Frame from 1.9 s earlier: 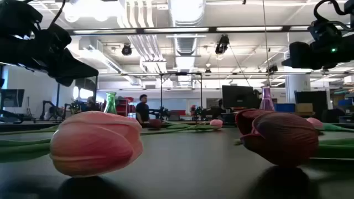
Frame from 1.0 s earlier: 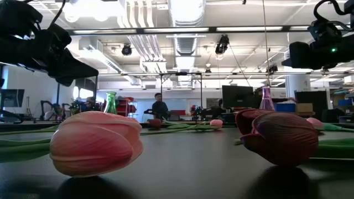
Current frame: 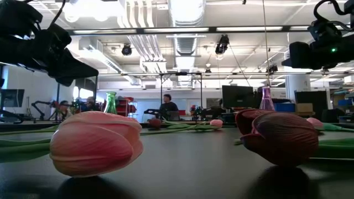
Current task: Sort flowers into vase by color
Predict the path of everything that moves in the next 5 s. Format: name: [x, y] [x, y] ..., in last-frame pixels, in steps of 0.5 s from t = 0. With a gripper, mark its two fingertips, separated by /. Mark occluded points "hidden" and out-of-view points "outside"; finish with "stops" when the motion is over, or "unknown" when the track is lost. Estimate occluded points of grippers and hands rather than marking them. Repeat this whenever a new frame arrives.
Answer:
pink tulip with teal-green leaves: [326, 125] [326, 125] [326, 125] [326, 125] [326, 125] [326, 125] [326, 125] [317, 121] [294, 111] [271, 101] [254, 48]
right gripper: [282, 64]/[284, 64] [282, 57]/[285, 57] [283, 51]/[286, 51] [280, 45]/[282, 46] [264, 53]/[266, 54] [264, 82]/[269, 80] [283, 103]/[296, 101] [289, 113]/[306, 111] [279, 105]/[289, 104] [268, 97]/[272, 98] [252, 44]/[254, 45]

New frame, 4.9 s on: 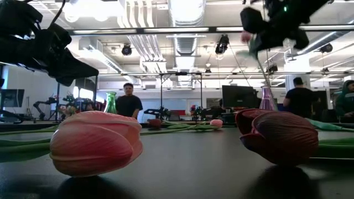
pink tulip with teal-green leaves: [253, 53] [257, 35] [260, 22] [262, 28] [262, 33] [261, 43] [259, 55] [258, 66] [256, 66] stops
right gripper: [251, 50]/[253, 50] [255, 30]/[257, 30] [258, 14]/[261, 14] [260, 24]/[263, 24] [260, 30]/[263, 30] [258, 41]/[261, 41] [255, 51]/[258, 52] [253, 62]/[256, 63] [254, 55]/[260, 62] [256, 47]/[266, 59] [269, 41]/[275, 57]

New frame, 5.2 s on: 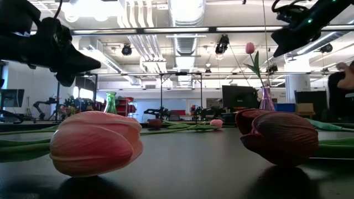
dark red tulip with slim leaves: [61, 129] [61, 129] [61, 129] [61, 129] [61, 129] [66, 123] [90, 92] [103, 71] [113, 51] [120, 40] [118, 60]
left gripper: [101, 65]/[99, 64] [95, 77]/[92, 77] [74, 101]/[72, 99] [70, 117]/[73, 115] [67, 130]/[72, 127] [71, 125]/[73, 123] [87, 97]/[89, 96] [100, 73]/[101, 72] [113, 50]/[112, 48] [122, 38]/[120, 36] [119, 56]/[118, 55]
right gripper: [272, 38]/[274, 56] [273, 42]/[272, 63] [273, 43]/[272, 64] [274, 43]/[272, 64] [274, 43]/[272, 64] [274, 43]/[272, 64] [274, 43]/[272, 64] [273, 42]/[272, 63] stops

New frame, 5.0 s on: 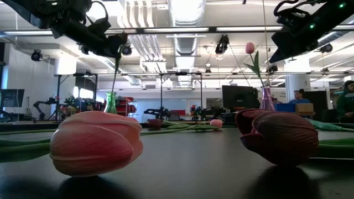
dark red tulip with slim leaves: [118, 60] [116, 59] [115, 58] [114, 57] [110, 57] [96, 59] [91, 58] stops
pink tulip with green leaves: [195, 127] [195, 127] [195, 127] [195, 127] [195, 127] [195, 127] [195, 127] [195, 127] [199, 123] [196, 81] [197, 35]
left gripper: [119, 56]/[118, 55] [118, 56]/[114, 56] [116, 56]/[110, 58] [114, 56]/[107, 59] [126, 58]/[122, 62] [159, 80]/[155, 85] [177, 108]/[172, 109] [185, 127]/[182, 125] [184, 125]/[183, 123] [185, 85]/[184, 84] [195, 43]/[195, 42]
right gripper: [272, 38]/[269, 62] [272, 38]/[269, 62] [272, 38]/[269, 62] [272, 38]/[269, 62] [273, 35]/[267, 63] [273, 35]/[267, 63] [273, 35]/[267, 63] [273, 35]/[267, 63] [274, 35]/[267, 64] [261, 41]/[258, 56] [243, 39]/[244, 42]

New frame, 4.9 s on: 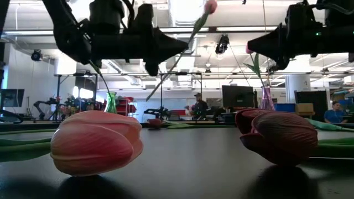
pink tulip with green leaves: [192, 37] [218, 27] [227, 25] [242, 17] [269, 18] [277, 22] [267, 31] [266, 42] [264, 52] [266, 58] [272, 56]
left gripper: [189, 46]/[188, 45] [221, 31]/[221, 30] [227, 28]/[225, 31] [224, 47]/[223, 52] [219, 62]/[218, 67] [218, 63]/[217, 69] [216, 61]/[215, 67] [209, 61]/[207, 67] [201, 61]/[200, 67] [194, 63]/[193, 69] [189, 66]/[188, 71]
right gripper: [247, 44]/[248, 46] [227, 20]/[228, 22] [220, 15]/[221, 18] [234, 13]/[235, 15] [262, 10]/[265, 11] [271, 12]/[275, 14] [264, 29]/[267, 30] [261, 36]/[266, 37] [258, 44]/[265, 44] [259, 41]/[268, 41] [264, 22]/[274, 21]

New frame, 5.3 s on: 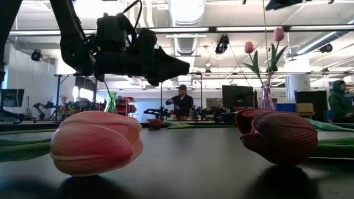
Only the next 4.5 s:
dark red tulip with broad leaves: [293, 140] [293, 140] [293, 140] [293, 140] [293, 140] [292, 140] [288, 137] [271, 110] [223, 44] [189, 16]
left gripper: [189, 65]/[188, 71] [188, 67]/[187, 73] [187, 69]/[186, 75] [187, 71]/[186, 76] [187, 72]/[185, 78] [186, 73]/[184, 79] [186, 73]/[184, 79] [183, 67]/[182, 74] [167, 48]/[168, 53] [162, 32]/[163, 36]
right gripper: [265, 9]/[275, 8] [258, 10]/[264, 10] [250, 11]/[254, 12] [262, 31]/[267, 33] [303, 78]/[315, 84] [334, 122]/[352, 131] [322, 144]/[340, 154] [281, 120]/[286, 122] [214, 40]/[217, 42] [183, 7]/[187, 9]

